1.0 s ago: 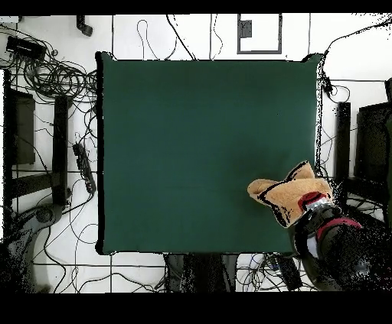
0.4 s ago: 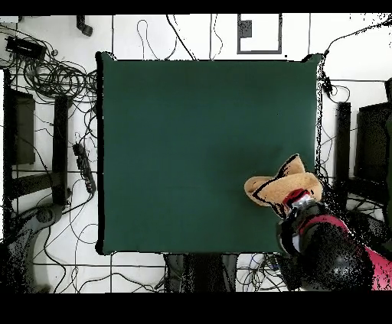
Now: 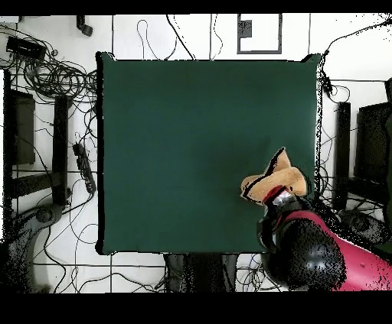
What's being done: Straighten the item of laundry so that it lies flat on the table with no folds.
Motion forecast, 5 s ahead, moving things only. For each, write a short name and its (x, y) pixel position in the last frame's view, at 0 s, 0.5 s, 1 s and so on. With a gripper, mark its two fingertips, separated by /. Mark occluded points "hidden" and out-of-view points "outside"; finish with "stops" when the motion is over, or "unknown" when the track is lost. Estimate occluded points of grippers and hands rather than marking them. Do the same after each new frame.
tan towel: (276, 181) (246, 172) (229, 173) (223, 176) (218, 180) (209, 184) (184, 189) (158, 189) (138, 190) (123, 194) (99, 191)
gripper: (288, 191)/(288, 191) (257, 182)/(257, 182) (233, 184)/(233, 184) (229, 184)/(229, 184) (224, 189)/(224, 189) (207, 191)/(207, 191) (180, 194)/(180, 194) (151, 193)/(151, 193) (134, 194)/(134, 194) (115, 198)/(115, 198) (89, 196)/(89, 196)

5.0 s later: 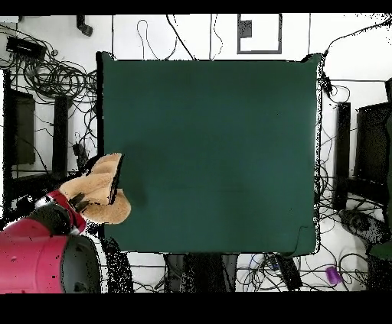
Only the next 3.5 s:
tan towel: (99, 191) (87, 182) (82, 180) (80, 181) (62, 177) (50, 183) (48, 167) (75, 151)
gripper: (83, 195)/(83, 195) (71, 182)/(71, 182) (70, 177)/(70, 177) (60, 176)/(60, 176) (38, 179)/(38, 179) (20, 184)/(20, 184) (29, 164)/(29, 164) (71, 148)/(71, 148)

